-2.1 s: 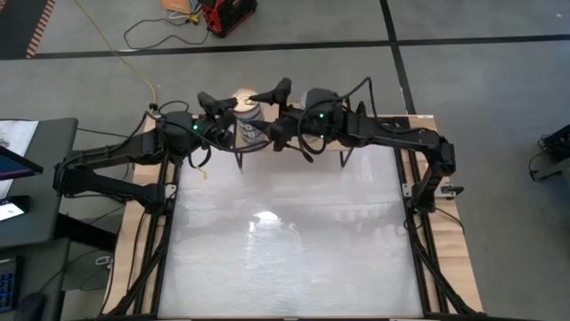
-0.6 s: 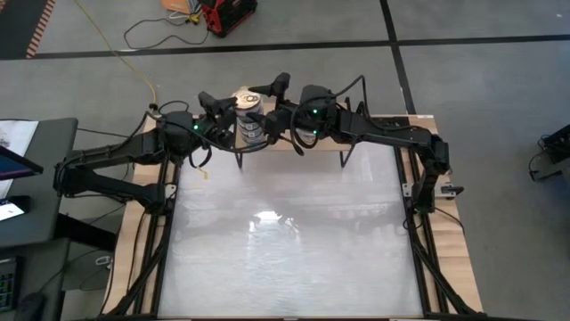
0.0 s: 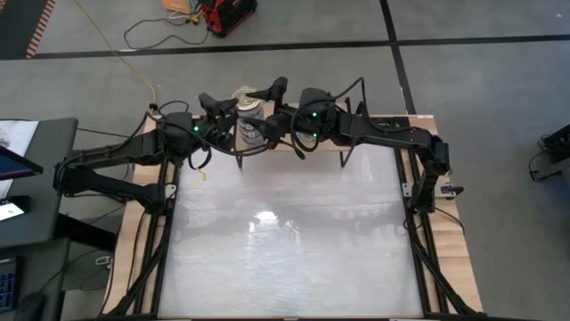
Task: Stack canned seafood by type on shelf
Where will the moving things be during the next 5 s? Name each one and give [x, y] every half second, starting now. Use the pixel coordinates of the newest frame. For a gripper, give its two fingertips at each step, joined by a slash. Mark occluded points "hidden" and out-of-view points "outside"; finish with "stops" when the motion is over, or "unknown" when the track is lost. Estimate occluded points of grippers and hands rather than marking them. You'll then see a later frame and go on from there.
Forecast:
robot's left gripper: [239, 102]/[240, 114] [239, 101]/[241, 113] [239, 101]/[241, 113] [240, 102]/[243, 115] [242, 106]/[244, 119] [243, 106]/[246, 119] [244, 113]/[247, 127] [242, 141]/[245, 159] [241, 171]/[240, 190] [240, 183]/[240, 200] [239, 181]/[241, 196]
robot's right gripper: [245, 118]/[247, 92] [246, 111]/[249, 85] [248, 108]/[252, 82] [248, 111]/[251, 86] [248, 112]/[252, 87] [247, 115]/[250, 89] [255, 116]/[258, 89] [296, 133]/[300, 104] [320, 173]/[321, 145] [332, 197]/[331, 170] [323, 201]/[325, 178]

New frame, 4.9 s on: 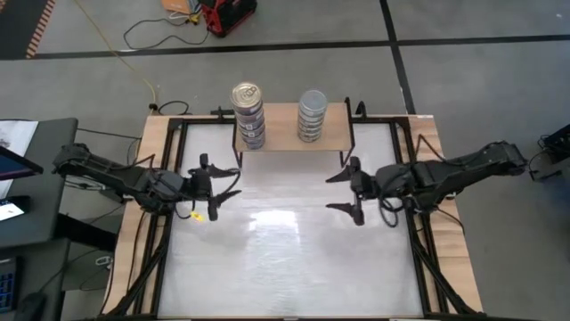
robot's left gripper: [237, 174]/[241, 190] [230, 195]/[227, 211] [217, 200]/[211, 215] [216, 202]/[210, 217] [216, 215]/[208, 229] [218, 220]/[210, 233] [220, 215]/[213, 228] stops
robot's right gripper: [325, 203]/[325, 180] [346, 220]/[340, 194] [363, 221]/[358, 195] [369, 219]/[363, 195] [373, 224]/[366, 200] [373, 229]/[365, 205] stops

